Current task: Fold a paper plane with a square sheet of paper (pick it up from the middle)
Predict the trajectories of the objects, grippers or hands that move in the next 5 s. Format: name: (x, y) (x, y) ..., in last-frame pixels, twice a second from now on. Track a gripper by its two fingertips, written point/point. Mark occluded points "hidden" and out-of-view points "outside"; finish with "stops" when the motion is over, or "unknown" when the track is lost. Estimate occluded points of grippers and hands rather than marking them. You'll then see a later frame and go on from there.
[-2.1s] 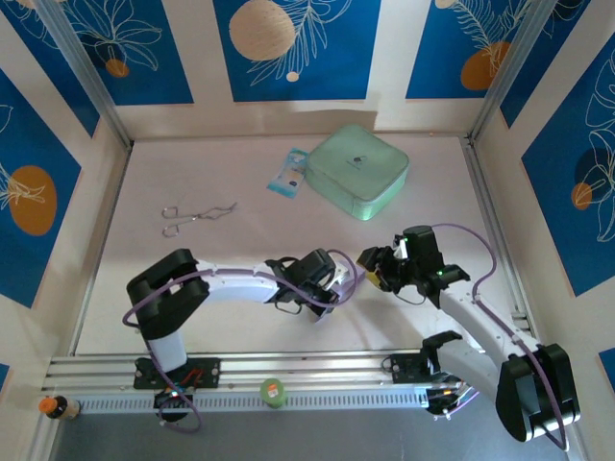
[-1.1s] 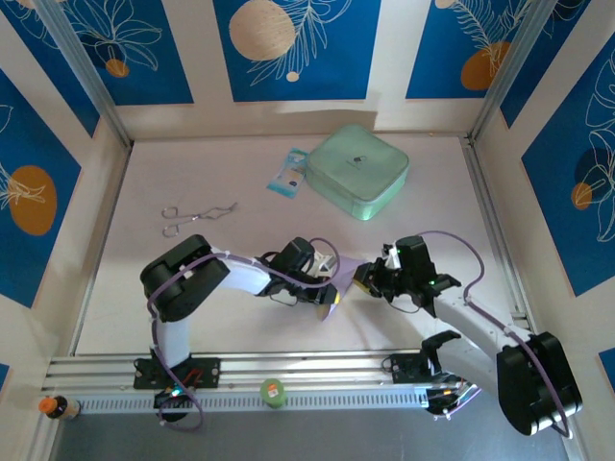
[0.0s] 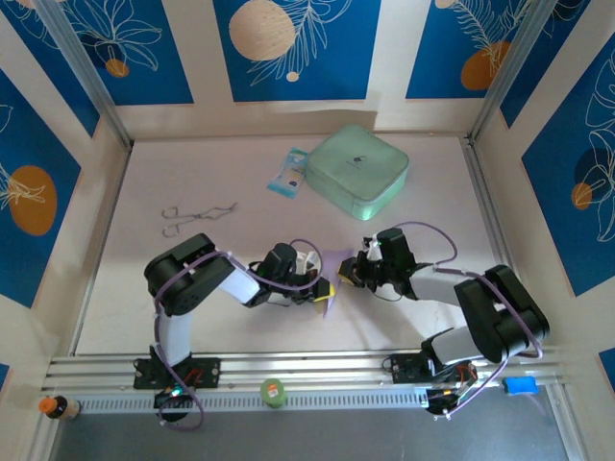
folded purple paper: (333, 275) (330, 273) (327, 271) (325, 270) stops
robot's left gripper: (333, 293)/(333, 292) (330, 291)/(330, 290) (327, 289)/(327, 288) (325, 288)/(326, 288) (323, 288)/(325, 287) (320, 291)/(325, 289) (321, 295)/(322, 294) (318, 298)/(319, 298) (313, 301)/(318, 299) stops
robot's right gripper: (338, 271)/(339, 272) (336, 269)/(337, 270) (332, 267)/(333, 268) (329, 268)/(330, 269) stops

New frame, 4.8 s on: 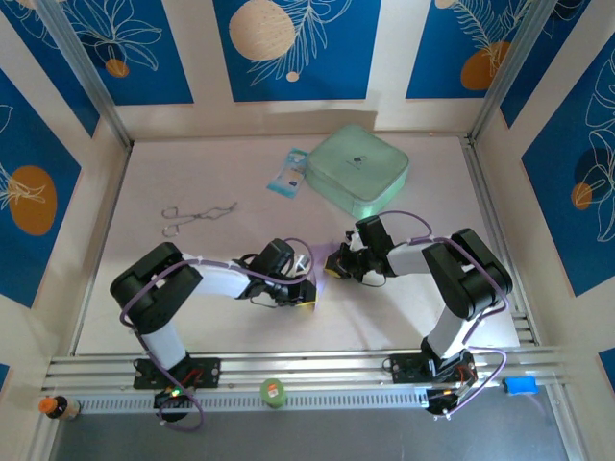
robot's left gripper: (314, 302)/(317, 301) (314, 302)/(315, 302) (313, 303)/(317, 302) (312, 305)/(315, 305) (313, 306)/(314, 306) (300, 310)/(304, 310) (326, 293)/(326, 293) (327, 290)/(328, 290) (323, 287)/(324, 287) (318, 290)/(318, 290) (316, 295)/(317, 295)

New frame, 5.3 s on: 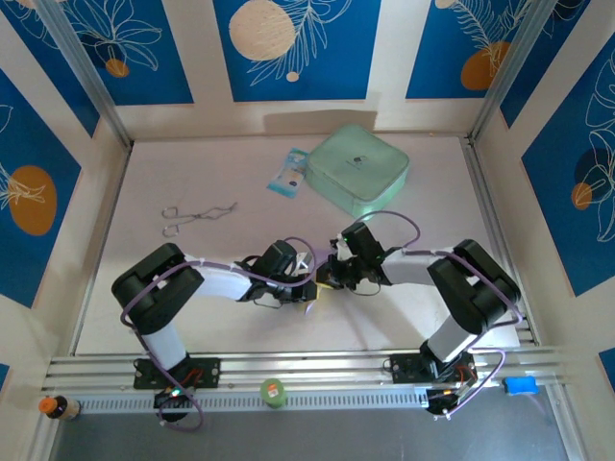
robot's right gripper: (317, 280)/(317, 280) (325, 273)/(325, 273) (318, 267)/(319, 267) (323, 268)/(324, 268) (337, 255)/(337, 255) (346, 247)/(346, 248) (329, 248)/(331, 249) (328, 271)/(328, 271) stops

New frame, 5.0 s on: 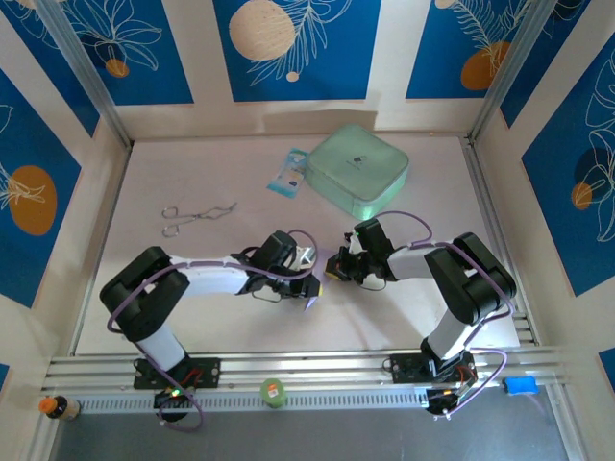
robot's left gripper: (320, 293)/(320, 293) (313, 304)/(314, 304) (301, 310)/(302, 310) (314, 297)/(315, 297) (308, 312)/(308, 312) (301, 308)/(302, 308) (323, 291)/(324, 291) (307, 305)/(308, 305) (316, 289)/(318, 289) (321, 290)/(322, 290) (318, 296)/(318, 296)

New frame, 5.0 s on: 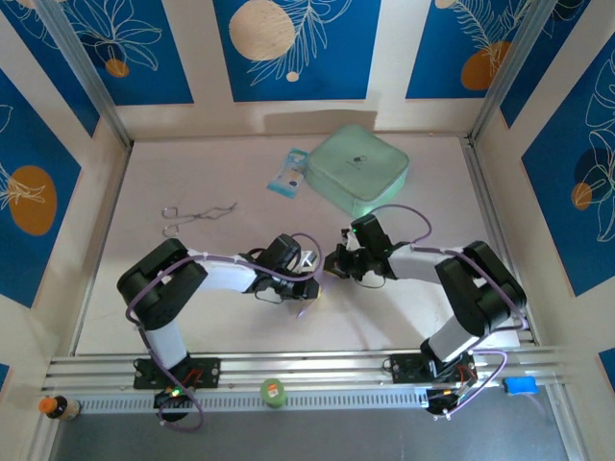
robot's left gripper: (318, 296)/(318, 296) (318, 296)/(319, 296) (319, 297)/(319, 297) (320, 297)/(321, 297) (321, 295)/(321, 295) (310, 310)/(310, 310) (305, 310)/(305, 310) (298, 315)/(299, 315) (301, 306)/(301, 306) (308, 308)/(309, 308) (297, 314)/(297, 314)
robot's right gripper: (325, 268)/(325, 268) (336, 266)/(336, 266) (345, 250)/(346, 251) (324, 280)/(324, 280) stops

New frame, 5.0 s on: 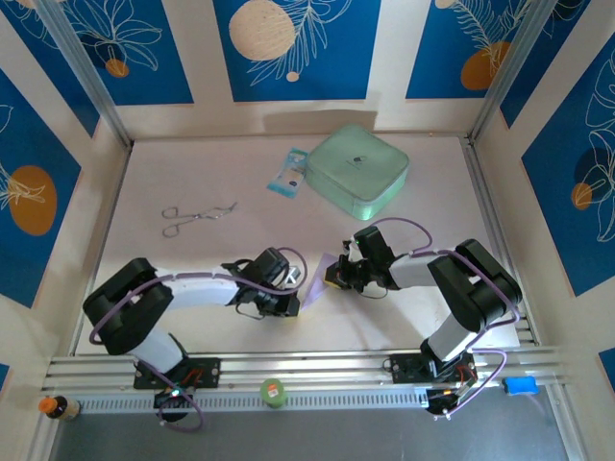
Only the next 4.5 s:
folded purple paper: (322, 276) (322, 276) (321, 276) (319, 276) (309, 282) (309, 283) (311, 282) stops
robot's left gripper: (297, 314)/(298, 314) (316, 297)/(317, 297) (305, 309)/(306, 309) (291, 311)/(292, 311) (285, 294)/(286, 294) (284, 291)/(291, 291) (293, 294)/(300, 293) (297, 297)/(302, 296) (306, 296)/(309, 295) (306, 300)/(310, 299)
robot's right gripper: (326, 279)/(326, 279) (327, 278)/(327, 279) (327, 278)/(327, 279) (326, 278)/(326, 278) (313, 285)/(313, 285) (312, 274)/(314, 275) (320, 289)/(323, 291) (319, 296)/(321, 297) stops

